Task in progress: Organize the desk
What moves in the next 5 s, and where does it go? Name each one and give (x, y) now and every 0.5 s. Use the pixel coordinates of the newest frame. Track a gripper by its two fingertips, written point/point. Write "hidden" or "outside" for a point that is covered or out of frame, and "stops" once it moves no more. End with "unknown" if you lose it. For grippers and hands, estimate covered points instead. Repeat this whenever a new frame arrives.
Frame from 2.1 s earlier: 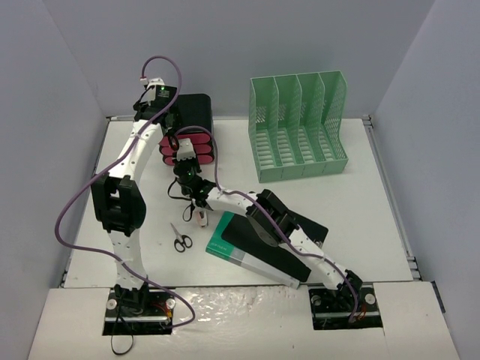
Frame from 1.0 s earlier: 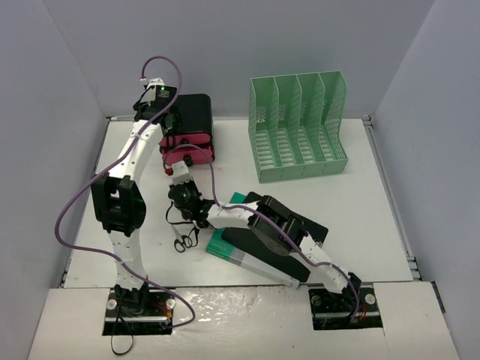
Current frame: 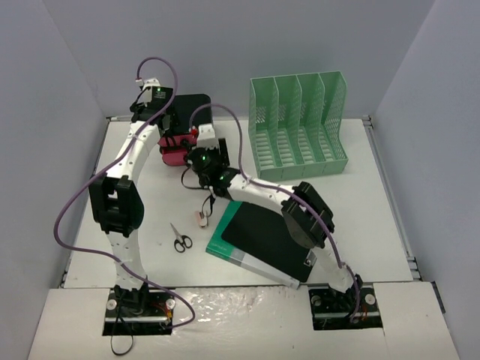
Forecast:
robot's left gripper: (149, 129)/(168, 124) (150, 130)/(168, 124) (150, 131)/(169, 124) (153, 135)/(171, 128) (154, 155)/(176, 147) (163, 157)/(184, 150) (174, 176)/(193, 169) (177, 168)/(196, 165) (181, 165)/(197, 164) (185, 164)/(189, 164) (186, 167)/(187, 167)
robot's right gripper: (201, 153)/(221, 150) (201, 111)/(226, 112) (212, 116)/(232, 122) (203, 114)/(220, 121) (201, 124)/(216, 132) (200, 125)/(215, 132) (199, 126)/(214, 133) stops

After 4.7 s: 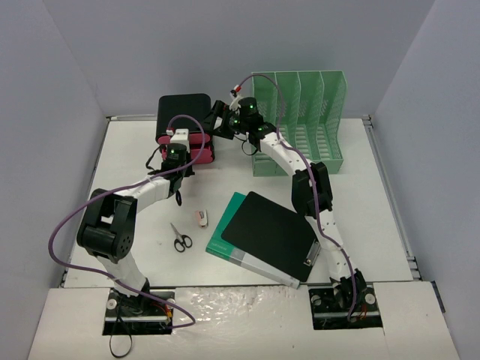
pink drawer with black knob: (187, 148) (187, 148) (187, 148) (186, 148) (186, 148) (186, 148) (186, 148) (186, 153) (185, 160) (185, 163) (185, 165)
robot's left gripper: (186, 165)/(187, 165) (187, 171)/(188, 171) (181, 166)/(192, 166) (183, 162)/(194, 162) (182, 160)/(193, 160) (182, 159)/(190, 159) (183, 159)/(190, 159) (183, 166)/(190, 166) (184, 178)/(191, 178) (182, 181)/(189, 181) (175, 181)/(191, 180)

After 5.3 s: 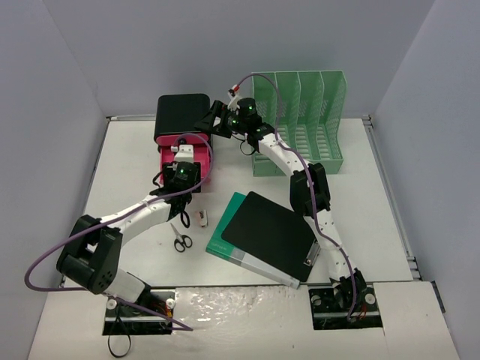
robot's left gripper: (173, 179)/(191, 178) (164, 168)/(185, 167) (159, 168)/(180, 167) (170, 190)/(190, 187) (185, 226)/(205, 223) (192, 225)/(211, 222) (197, 218)/(213, 217) (201, 218)/(209, 217) (201, 216)/(210, 216) (182, 186)/(191, 185) (181, 165)/(190, 163)
robot's right gripper: (195, 128)/(208, 133) (195, 128)/(210, 133) (201, 132)/(218, 139) (211, 137)/(230, 144) (216, 130)/(237, 135) (221, 131)/(243, 136) (224, 132)/(246, 135) (225, 135)/(247, 138) (226, 135)/(248, 137) (227, 134)/(250, 136) (230, 133)/(252, 136)

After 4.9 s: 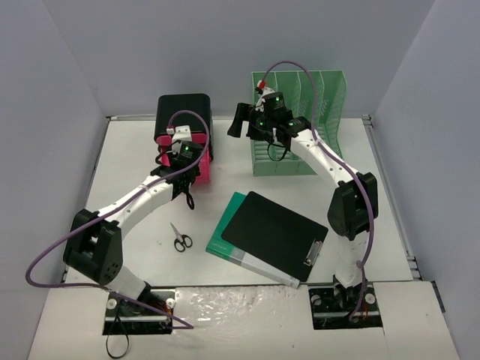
robot's left gripper: (181, 167)/(189, 165) (181, 161)/(189, 159) (183, 163)/(191, 162) (182, 164)/(190, 162) (180, 166)/(190, 164) (175, 165)/(192, 162) (165, 150)/(184, 146) (153, 176)/(172, 171) (158, 188)/(178, 183) (161, 199)/(180, 193) (170, 206)/(188, 200)
robot's right gripper: (229, 133)/(252, 136) (233, 133)/(256, 135) (233, 133)/(256, 135) (232, 130)/(255, 132) (229, 128)/(252, 130) (228, 128)/(251, 131) (220, 129)/(241, 131) (205, 124)/(224, 127) (192, 131)/(209, 134) stops

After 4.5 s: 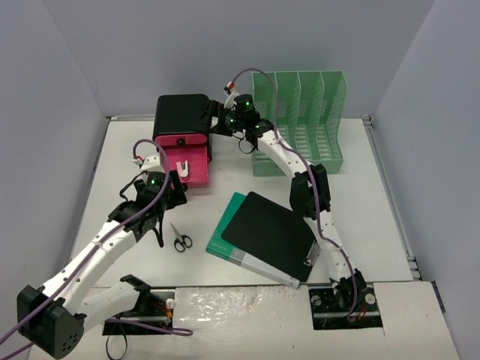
pink drawer with black knob: (183, 166) (183, 165) (183, 165) (184, 165) (185, 159) (185, 150) (184, 145) (184, 143) stops
robot's left gripper: (160, 197)/(180, 191) (168, 207)/(187, 202) (177, 201)/(195, 197) (180, 189)/(197, 186) (178, 182)/(195, 180) (178, 164)/(196, 161) (176, 156)/(193, 153) (173, 152)/(190, 150) (172, 160)/(190, 157) (179, 167)/(197, 165) (177, 166)/(194, 164)

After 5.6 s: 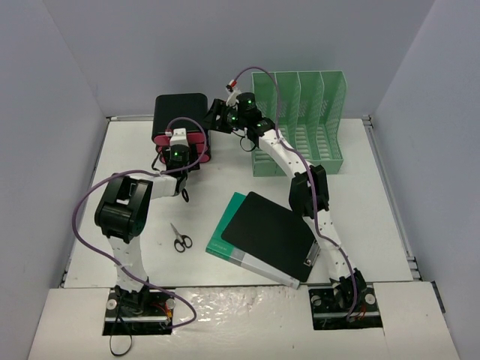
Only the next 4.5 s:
pink drawer with black knob: (184, 149) (184, 149) (184, 151) (185, 162) (184, 169) stops
robot's left gripper: (177, 160)/(193, 158) (182, 159)/(189, 158) (182, 160)/(188, 159) (182, 174)/(189, 173) (181, 183)/(188, 182) (172, 180)/(193, 178) (174, 180)/(196, 178) (162, 207)/(185, 200) (163, 243)/(184, 231) (171, 246)/(190, 236)

